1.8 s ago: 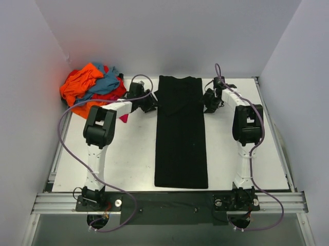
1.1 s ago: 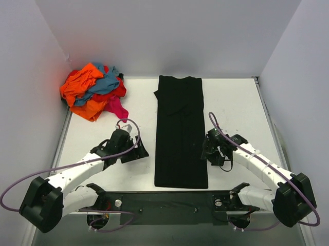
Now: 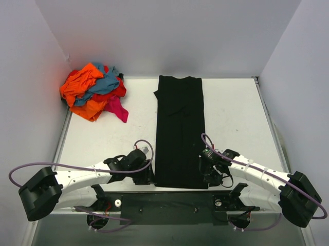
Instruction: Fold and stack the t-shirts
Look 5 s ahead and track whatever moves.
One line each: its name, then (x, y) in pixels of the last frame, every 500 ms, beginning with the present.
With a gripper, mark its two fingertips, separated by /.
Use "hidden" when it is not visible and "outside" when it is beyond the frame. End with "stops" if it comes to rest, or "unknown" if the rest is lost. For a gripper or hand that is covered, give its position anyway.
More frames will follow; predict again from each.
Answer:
black t-shirt with floral print: (181, 133) (181, 133) (181, 129) (181, 119) (181, 114) stops
robot's left gripper: (150, 183)/(156, 182) (156, 182)/(156, 182) (159, 170)/(159, 170) (158, 142)/(158, 142) (159, 122)/(159, 122) (158, 115)/(158, 115) (156, 112)/(161, 109) (152, 136)/(156, 134) (154, 141)/(158, 140) (156, 141)/(159, 140) (158, 142)/(158, 142)
robot's right gripper: (206, 184)/(209, 185) (204, 185)/(206, 185) (207, 172)/(208, 173) (210, 143)/(212, 144) (207, 122)/(208, 123) (204, 114)/(205, 114) (202, 111)/(209, 115) (204, 136)/(209, 138) (204, 141)/(208, 142) stops

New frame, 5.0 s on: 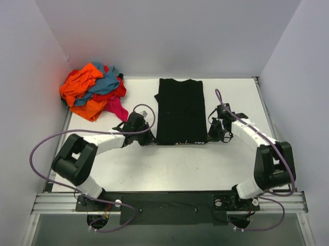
black t-shirt with floral print: (181, 112) (178, 128) (178, 122) (178, 116) (177, 110) (177, 110) (177, 121) (176, 133) (175, 131) (176, 128) (175, 125)
robot's left gripper: (158, 142)/(158, 142) (152, 157)/(152, 157) (151, 129)/(151, 129) (153, 108)/(153, 108) (153, 99)/(153, 99) (158, 115)/(158, 115) (156, 147)/(156, 147) (154, 179)/(154, 179) (152, 151)/(152, 151) (151, 133)/(151, 133) (147, 114)/(147, 114)
robot's right gripper: (206, 140)/(208, 141) (208, 150)/(210, 151) (207, 125)/(208, 125) (202, 106)/(204, 107) (199, 96)/(200, 97) (202, 116)/(203, 117) (206, 143)/(207, 144) (207, 168)/(209, 168) (209, 141)/(210, 141) (206, 122)/(207, 122) (198, 104)/(199, 105)

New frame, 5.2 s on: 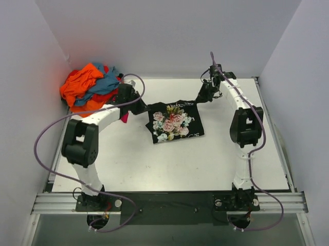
black t-shirt with floral print: (175, 121) (174, 120) (174, 120) (176, 120) (194, 118) (232, 117) (239, 117) (239, 117) (242, 119) (244, 120) (244, 120)
robot's left gripper: (149, 109)/(149, 109) (145, 107)/(152, 104) (146, 113)/(151, 111) (149, 112)/(151, 110) (151, 115)/(156, 112) (162, 135)/(168, 133) (155, 126)/(161, 125) (143, 126)/(149, 125) (142, 128)/(148, 127) (139, 128)/(149, 126) (131, 145)/(142, 145)
robot's right gripper: (195, 101)/(197, 102) (194, 103)/(203, 109) (194, 108)/(202, 112) (193, 117)/(197, 118) (206, 118)/(208, 118) (256, 111)/(264, 115) (239, 109)/(248, 112) (211, 115)/(214, 116) (216, 127)/(219, 128) (198, 126)/(218, 127) (197, 141)/(217, 139)

